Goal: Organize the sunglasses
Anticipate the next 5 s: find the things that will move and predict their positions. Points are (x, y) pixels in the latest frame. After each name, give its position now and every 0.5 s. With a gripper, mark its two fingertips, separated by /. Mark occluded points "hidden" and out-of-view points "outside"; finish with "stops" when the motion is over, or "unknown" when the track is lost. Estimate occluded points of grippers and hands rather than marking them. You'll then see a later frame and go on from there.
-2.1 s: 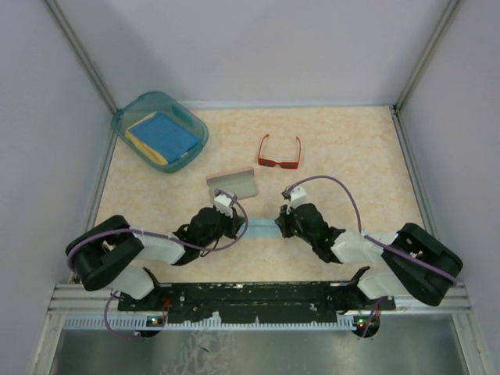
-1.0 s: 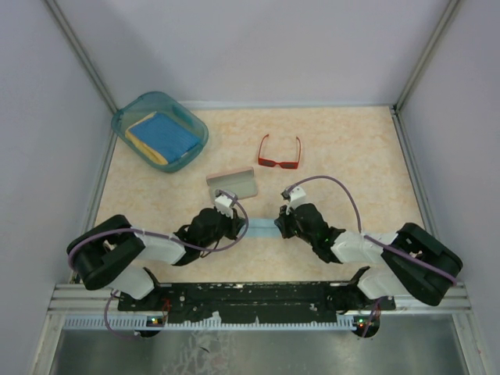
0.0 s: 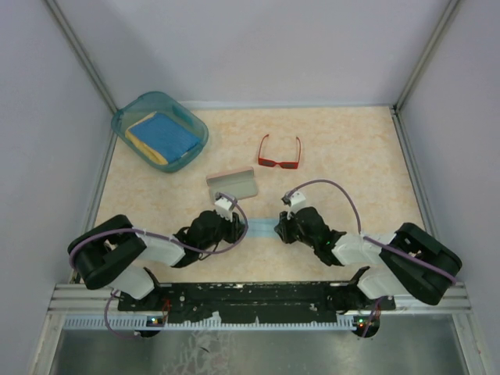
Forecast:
robot's left gripper: (243, 223)/(248, 226) (241, 225)/(246, 228) (239, 222)/(244, 225) (232, 215)/(250, 221) (229, 213)/(246, 217) (236, 216)/(251, 221) (239, 217)/(253, 221) (243, 217)/(252, 219) stops
robot's right gripper: (275, 228)/(277, 226) (273, 230)/(277, 228) (272, 229)/(276, 227) (280, 216)/(293, 214) (280, 217)/(294, 215) (274, 215)/(288, 213) (274, 216)/(287, 213) (274, 216)/(286, 213) (273, 216)/(286, 213) (272, 215)/(284, 212) (271, 216)/(281, 213)

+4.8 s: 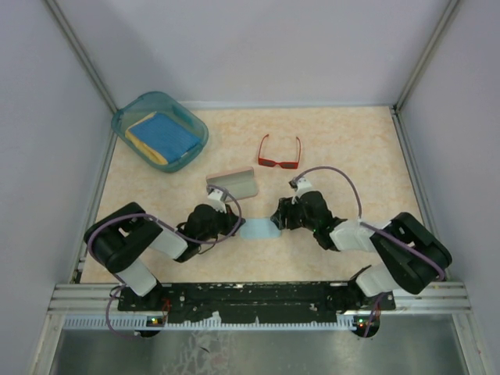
light blue cloth: (260, 228) (260, 228) (260, 228) (260, 228) (260, 228) (260, 228) (257, 224) (254, 219) (246, 208) (241, 202) (238, 197)
robot's left gripper: (245, 220)/(245, 220) (245, 219)/(245, 219) (245, 219)/(245, 219) (244, 219)/(244, 219) (244, 219)/(244, 219) (244, 219)/(244, 219) (243, 218)/(243, 218) (236, 213)/(236, 213) (228, 202)/(228, 202) (222, 197)/(222, 197) (218, 190)/(218, 190)
robot's right gripper: (272, 217)/(283, 214) (272, 216)/(279, 214) (272, 214)/(280, 212) (273, 215)/(280, 213) (274, 216)/(279, 215) (276, 217)/(278, 217) (276, 216)/(277, 216) (269, 204)/(269, 204) (260, 193)/(261, 193) (254, 187)/(255, 187) (250, 182)/(250, 182)

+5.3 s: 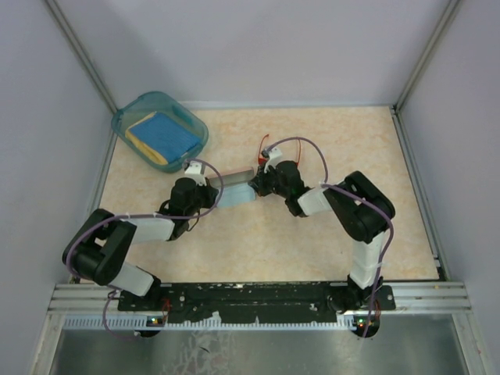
robot's left gripper: (217, 190)/(217, 190) (215, 189)/(215, 189) (215, 188)/(215, 188) (215, 186)/(215, 186) (215, 186)/(215, 186) (215, 185)/(215, 185) (215, 185)/(215, 185) (213, 185)/(217, 185) (207, 183)/(217, 183) (203, 187)/(214, 187) (194, 192)/(210, 192)
robot's right gripper: (249, 182)/(249, 182) (247, 179)/(248, 179) (247, 178)/(247, 178) (247, 178)/(247, 178) (247, 178)/(247, 178) (246, 176)/(246, 176) (246, 177)/(246, 177) (245, 176)/(248, 175) (248, 178)/(252, 176) (255, 181)/(263, 178) (277, 162)/(297, 159)

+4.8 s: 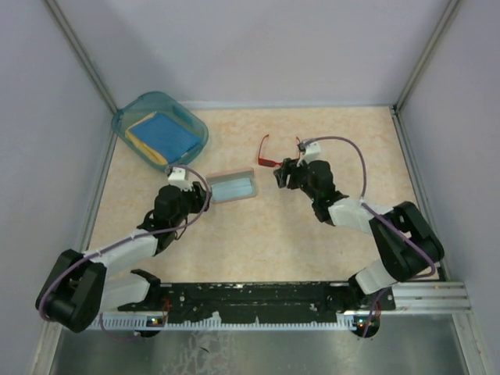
red sunglasses: (279, 155) (279, 155) (279, 155) (279, 155) (279, 155) (279, 155) (281, 156) (286, 158) (292, 164) (281, 181) (266, 198)
robot's left gripper: (197, 192)/(210, 192) (194, 187)/(216, 187) (198, 179)/(220, 179) (200, 181)/(222, 182) (200, 180)/(222, 181) (200, 181)/(222, 182) (200, 181)/(222, 182) (200, 180)/(222, 181) (201, 179)/(223, 180) (205, 172)/(227, 173) (220, 180)/(241, 183)
robot's right gripper: (274, 171)/(289, 169) (273, 144)/(293, 137) (273, 162)/(289, 153) (272, 167)/(286, 158) (272, 165)/(284, 157) (272, 166)/(282, 160) (275, 165)/(279, 163) (276, 165)/(277, 165) (284, 170)/(285, 169) (278, 193)/(278, 192) (265, 214)/(265, 214)

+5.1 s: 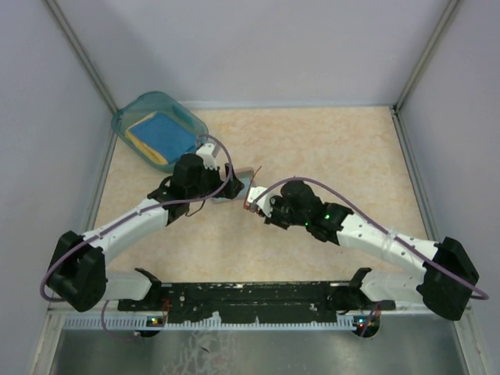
red sunglasses: (264, 201) (266, 204) (266, 204) (264, 207) (262, 210) (260, 212) hidden hidden hidden hidden hidden
robot's left gripper: (222, 182)/(243, 185) (239, 182)/(260, 189) (246, 193)/(265, 202) (247, 173)/(268, 183) (268, 158)/(287, 172) (272, 162)/(288, 178) (272, 171)/(288, 189) (270, 178)/(285, 196) (261, 186)/(277, 203) (259, 195)/(275, 211) (252, 190)/(271, 205)
robot's right gripper: (264, 214)/(264, 213) (263, 216)/(263, 215) (263, 216)/(263, 215) (262, 220)/(262, 219) (260, 226)/(260, 225) (258, 231)/(258, 230) (257, 230)/(256, 229) (258, 230)/(258, 229) (261, 227)/(261, 226) (260, 222)/(260, 221) (259, 219)/(259, 219)

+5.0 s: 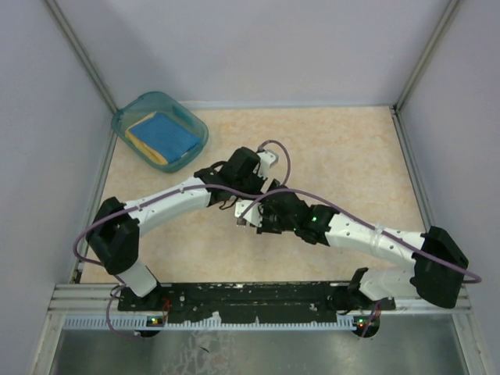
light blue cloth: hidden (233, 190) (233, 190) (233, 190) (233, 190) (236, 190) (250, 189) (260, 191) (268, 198) stops
open glasses case: hidden (232, 185) (232, 185) (232, 185) (232, 185) (235, 185) (250, 185) (261, 188) (269, 195) stops
red sunglasses: hidden (269, 201) (277, 193) (288, 184) (291, 181) (293, 180) (295, 179) (298, 179) (299, 184) (287, 182) (268, 186)
robot's left gripper: (251, 189)/(271, 203) (211, 172)/(236, 176) (195, 195)/(219, 192) (202, 192)/(223, 188) (205, 193)/(225, 189) (212, 189)/(232, 186) (230, 179)/(248, 181) (243, 177)/(258, 181) (255, 180)/(269, 186) (238, 174)/(256, 178) (214, 184)/(234, 185)
robot's right gripper: (259, 219)/(260, 218) (270, 211)/(270, 211) (279, 195)/(280, 195) (288, 185)/(288, 185) (290, 183)/(291, 182) (291, 182)/(292, 182) (294, 181)/(295, 181) (296, 181)/(297, 180) (297, 185)/(297, 185) (286, 182)/(286, 182) (263, 187)/(264, 187)

